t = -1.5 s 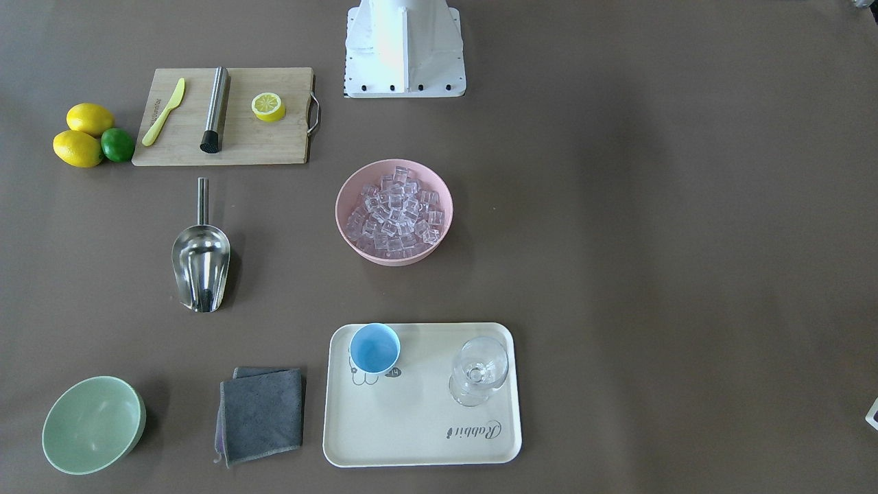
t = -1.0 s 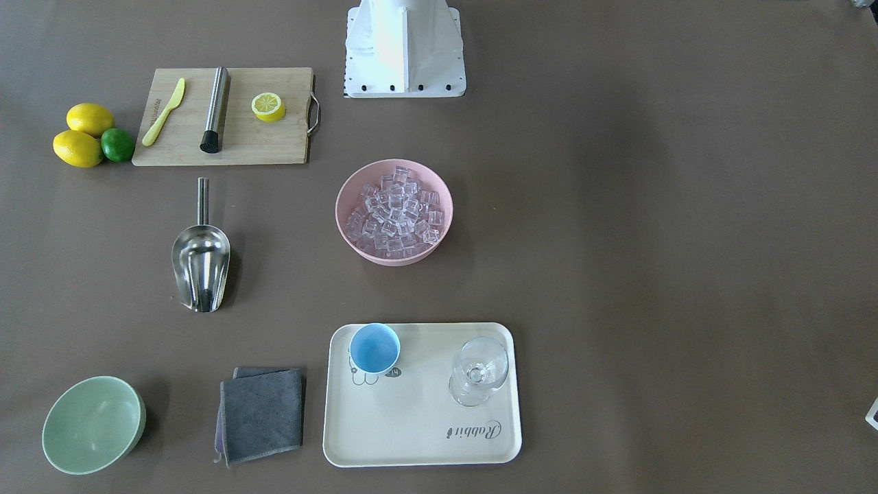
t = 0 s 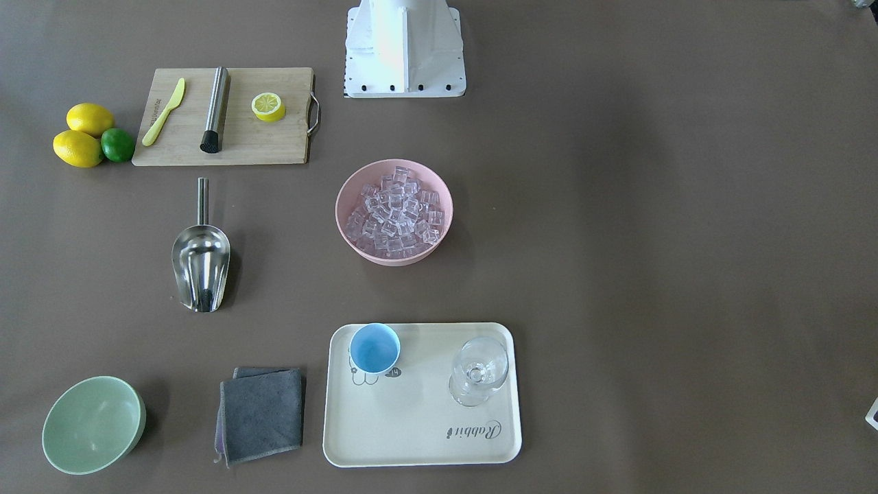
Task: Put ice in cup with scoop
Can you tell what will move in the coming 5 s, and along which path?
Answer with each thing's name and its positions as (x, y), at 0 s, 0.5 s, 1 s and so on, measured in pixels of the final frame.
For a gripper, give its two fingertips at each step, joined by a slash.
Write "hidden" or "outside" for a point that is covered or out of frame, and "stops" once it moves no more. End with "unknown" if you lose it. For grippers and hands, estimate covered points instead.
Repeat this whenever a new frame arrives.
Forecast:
robot's left gripper: outside outside outside outside/(858, 161) (804, 210)/(759, 171) (696, 218)/(665, 173) (627, 223)/(604, 180) (581, 224)/(565, 181) (535, 227)/(525, 186) (524, 236)/(516, 194) (515, 239)/(507, 197)
robot's right gripper: outside outside (19, 167)/outside (110, 168)/(53, 174) (183, 177)/(129, 182) (206, 184)/(154, 190) (213, 190)/(162, 195) (217, 200)/(168, 206) (218, 203)/(174, 209) stops

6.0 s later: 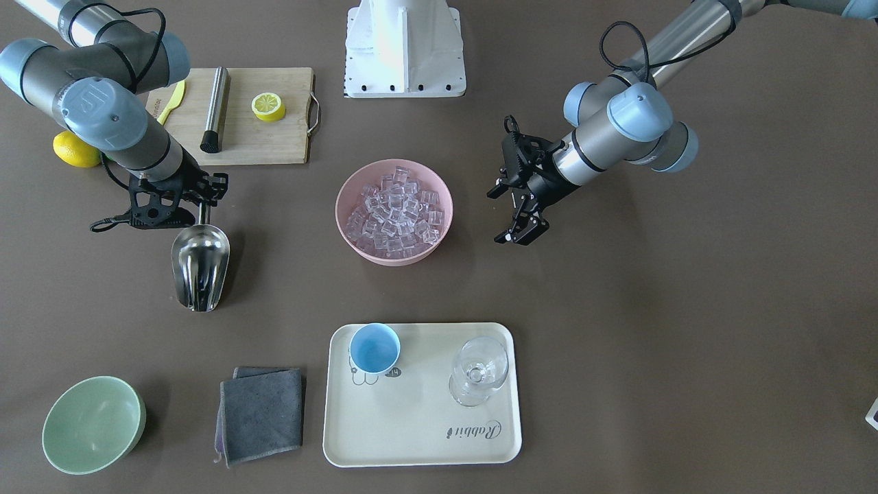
metal ice scoop: (202, 255) (189, 253) (178, 248) (168, 241) (159, 229) (149, 202) (189, 176) (266, 153) (336, 135) (344, 152) (349, 160)
robot's left gripper: (498, 241)/(491, 201) (479, 244)/(474, 204) (478, 243)/(473, 204) (480, 243)/(474, 204) (483, 245)/(478, 206) (481, 249)/(475, 211) (479, 243)/(473, 204) stops
robot's right gripper: (214, 202)/(203, 203) (208, 194)/(197, 196) (140, 216)/(127, 222) (120, 217)/(107, 224) (119, 172)/(107, 180) (97, 148)/(84, 157) (151, 123)/(141, 133) (252, 88)/(243, 98) (287, 75)/(277, 83) (297, 87)/(286, 94) (318, 88)/(308, 96)

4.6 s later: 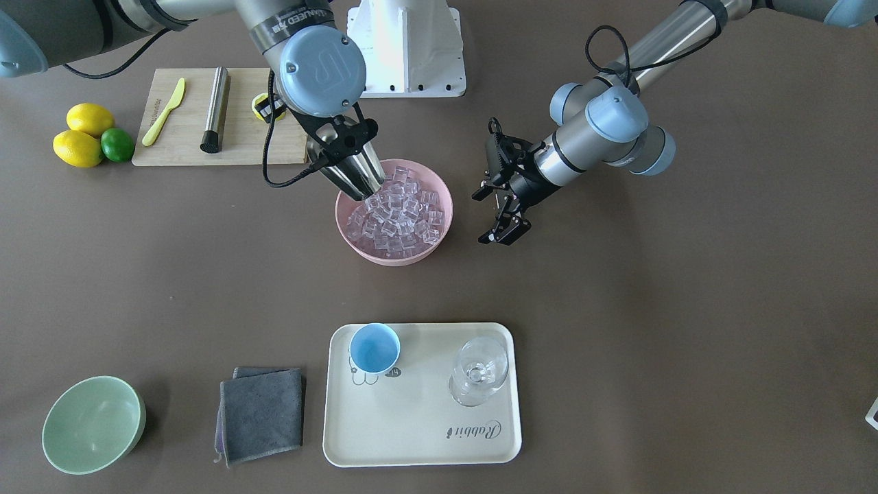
metal ice scoop: (346, 156) (351, 161) (356, 167) (361, 172) (366, 178) (372, 186) (375, 190) (377, 188) (378, 186) (379, 168) (380, 147)
small cluster of clear ice cubes: (392, 204) (392, 204) (392, 204) (394, 206) (396, 208) (401, 213) (407, 214) (410, 211) (414, 208) (417, 186) (420, 161)
robot's right gripper: (301, 87)/(291, 95) (322, 88)/(312, 95) (322, 92)/(312, 99) (325, 96)/(314, 103) (329, 107)/(320, 114) (332, 125)/(323, 132) (331, 140)/(323, 147) (324, 143)/(317, 152) (322, 156)/(316, 164) (315, 153)/(311, 162) (318, 140)/(314, 150)

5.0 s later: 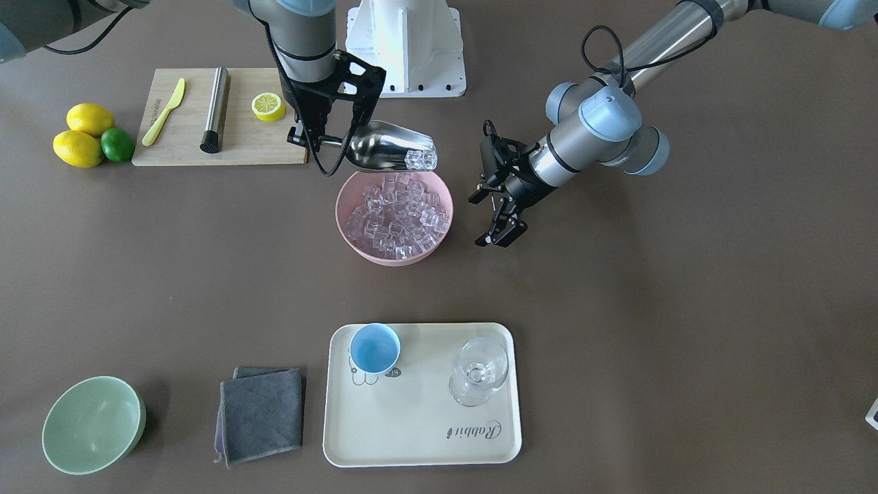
metal ice scoop: (380, 145) (379, 139) (374, 143) (369, 148) (330, 171) (297, 190) (272, 201) (275, 213) (308, 224) (342, 236) (357, 242)
small cluster of clear ice cubes: (420, 159) (402, 153) (382, 156) (362, 159) (331, 175) (303, 188) (282, 195) (285, 204) (317, 214) (349, 224) (363, 232)
robot's left gripper: (479, 245)/(473, 206) (483, 246)/(477, 207) (515, 249)/(506, 210) (623, 255)/(602, 213) (762, 246)/(721, 208) (868, 232)/(813, 202) outside/(845, 186) outside/(862, 177) stops
robot's right gripper: (319, 140)/(315, 149) (327, 135)/(322, 144) (333, 144)/(327, 153) (329, 149)/(322, 157) (313, 150)/(304, 157) (293, 152)/(282, 157) (283, 153)/(271, 155) (288, 154)/(276, 155) (318, 155)/(306, 156) (351, 158)/(338, 160) (376, 191)/(363, 191)

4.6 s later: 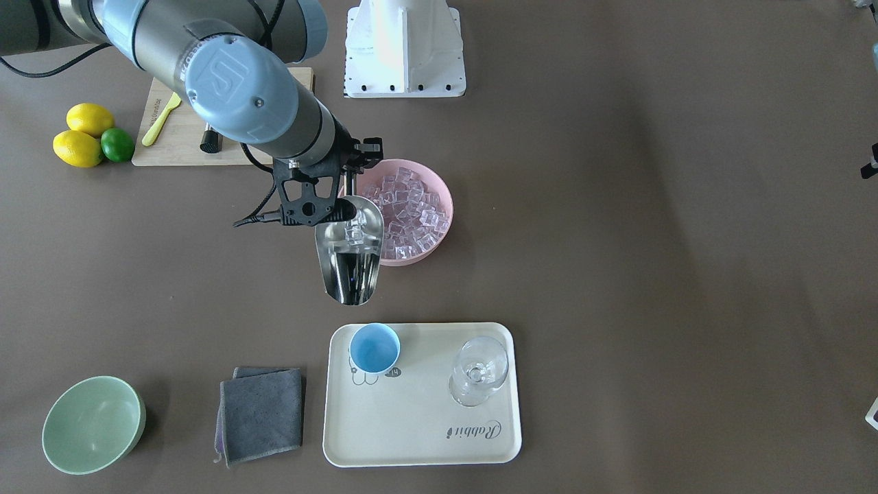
metal ice scoop: (350, 239) (360, 242) (370, 246) (380, 250) (380, 249) (380, 247) (378, 245) (375, 241) (366, 235) (311, 217) (275, 210)
small cluster of clear ice cubes: (357, 226) (365, 234) (374, 242) (383, 250) (380, 271) (377, 291) (377, 313) (379, 335) (380, 355) stops
robot's right gripper: (359, 167)/(346, 168) (376, 194)/(364, 194) (381, 190)/(369, 190) (396, 177)/(384, 176) (400, 173)/(387, 172) (401, 171)/(388, 170) (398, 170)/(386, 169) (396, 169)/(383, 168) (385, 158)/(373, 158) (329, 141)/(317, 142) (278, 139)/(266, 140)

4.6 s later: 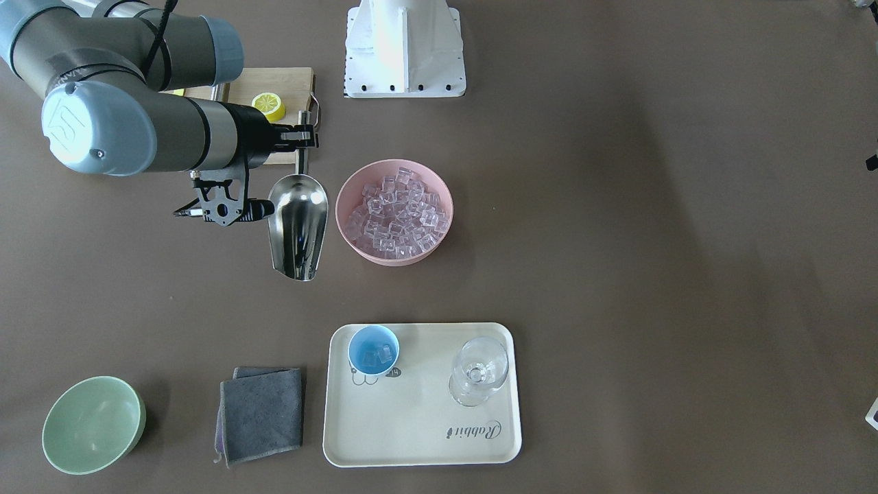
metal ice scoop: (298, 213) (268, 210) (238, 207) (215, 209) (210, 224) (205, 240) (204, 247) stops
robot's left gripper: outside/(871, 167) outside/(873, 167) outside/(877, 165) outside outside stops
robot's right gripper: (315, 141)/(304, 142) (267, 135)/(256, 137) (238, 138)/(227, 140) (223, 154)/(212, 156) (219, 178)/(208, 179) (221, 192)/(211, 193) (222, 193)/(212, 194) (223, 193)/(212, 193) (229, 191)/(206, 192) (240, 187)/(195, 190) (241, 180)/(195, 185)

